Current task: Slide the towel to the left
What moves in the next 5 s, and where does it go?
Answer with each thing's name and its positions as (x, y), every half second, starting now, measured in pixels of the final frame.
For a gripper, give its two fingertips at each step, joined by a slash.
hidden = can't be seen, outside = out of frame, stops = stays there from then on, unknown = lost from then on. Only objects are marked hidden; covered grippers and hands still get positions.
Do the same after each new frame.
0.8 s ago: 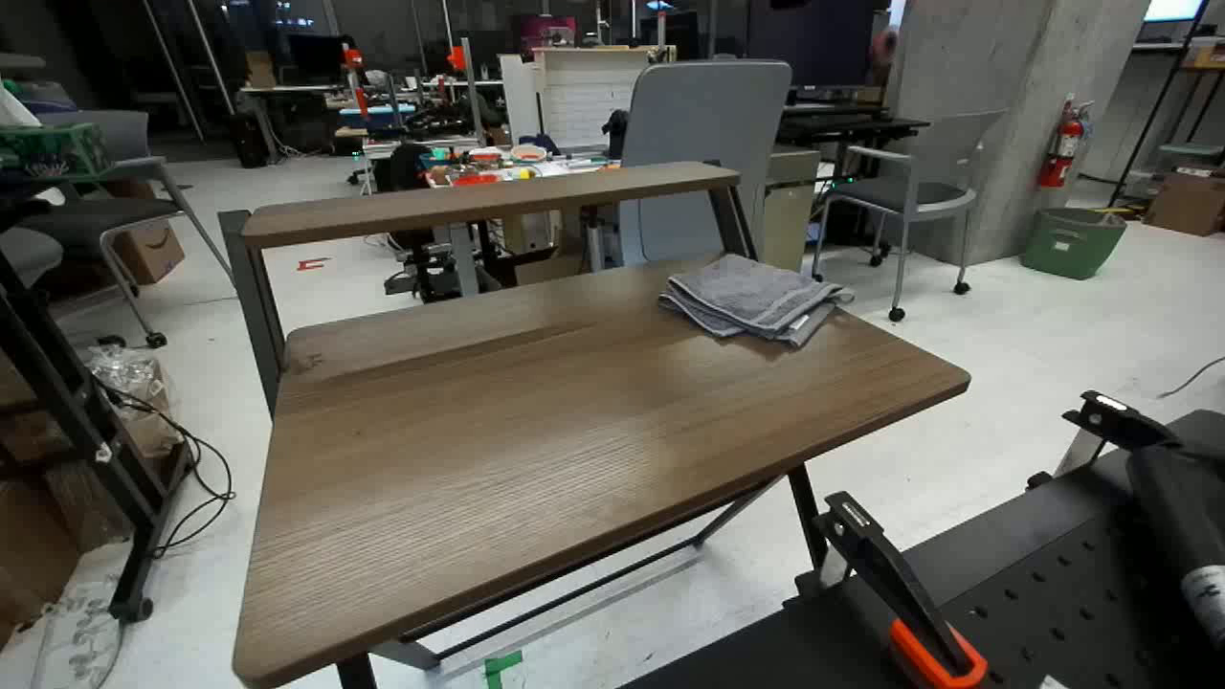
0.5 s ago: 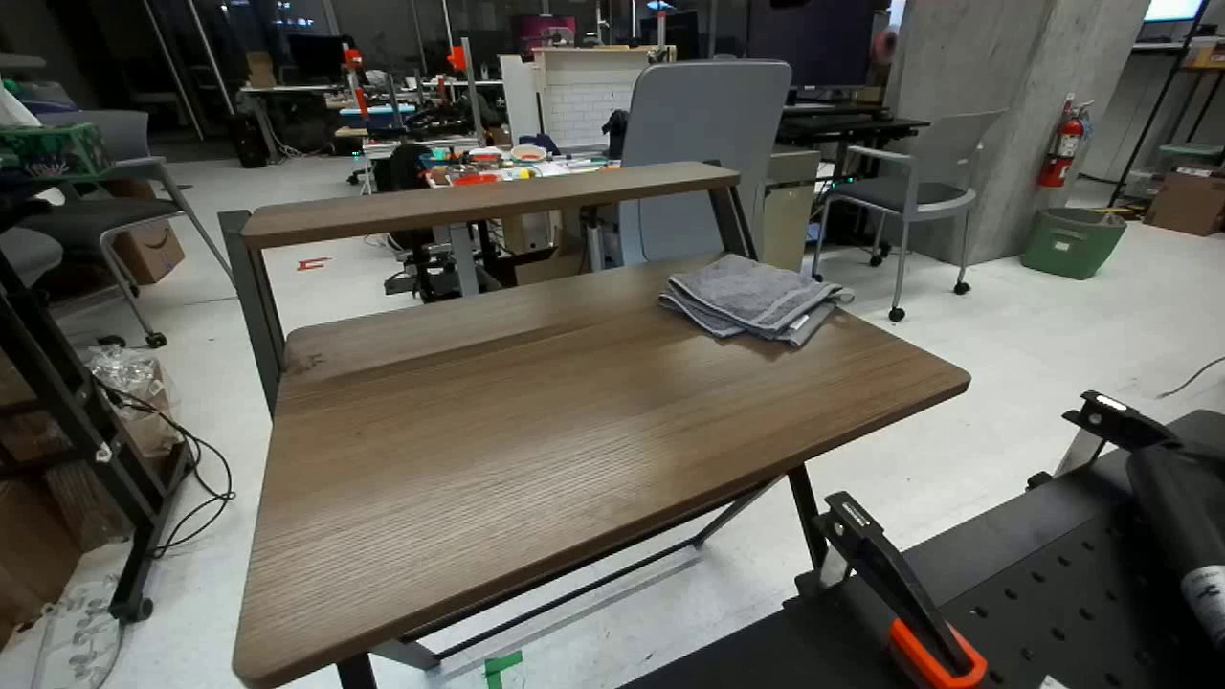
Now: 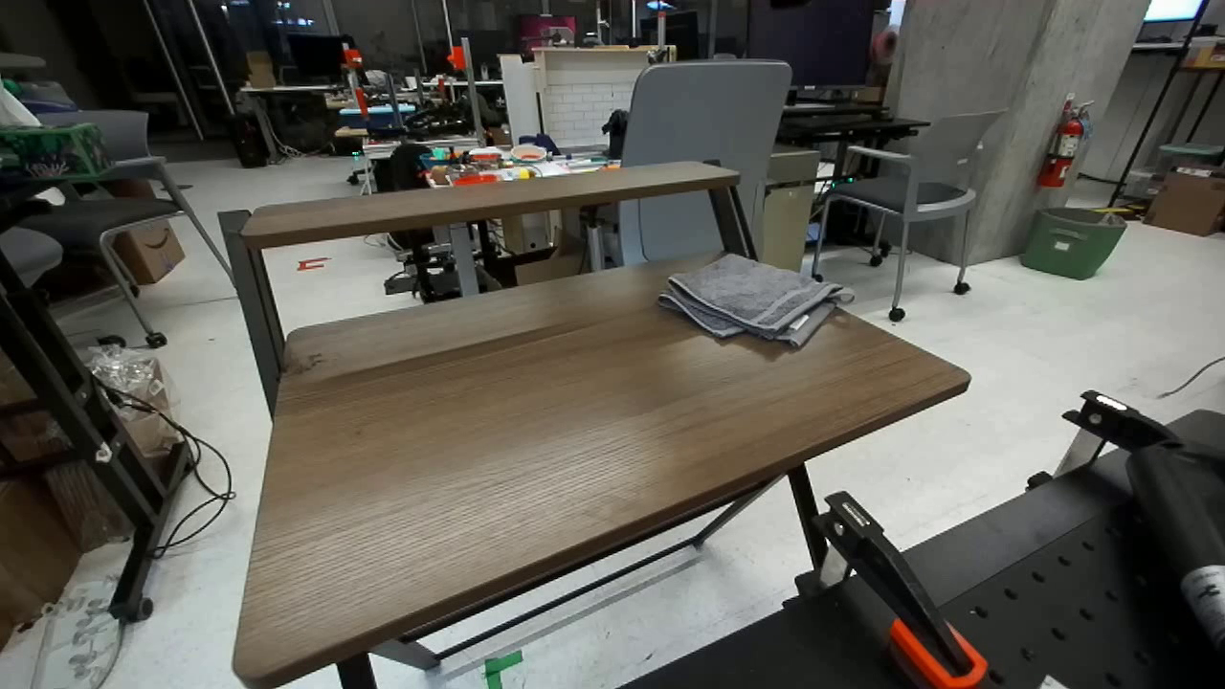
folded gray towel: (754, 299) (754, 299) (754, 299) (754, 299) (754, 299) (754, 299) (754, 299) (754, 299) (733, 304) (676, 321) (609, 341)
gripper: outside outside outside/(781, 6) (890, 80)/(796, 102) (910, 152)/(824, 169) (863, 211)/(784, 218) (836, 257)/(762, 259) (817, 284)/(749, 279) (786, 303)/(721, 297) (729, 316)/(662, 312) (649, 347)/(576, 347)

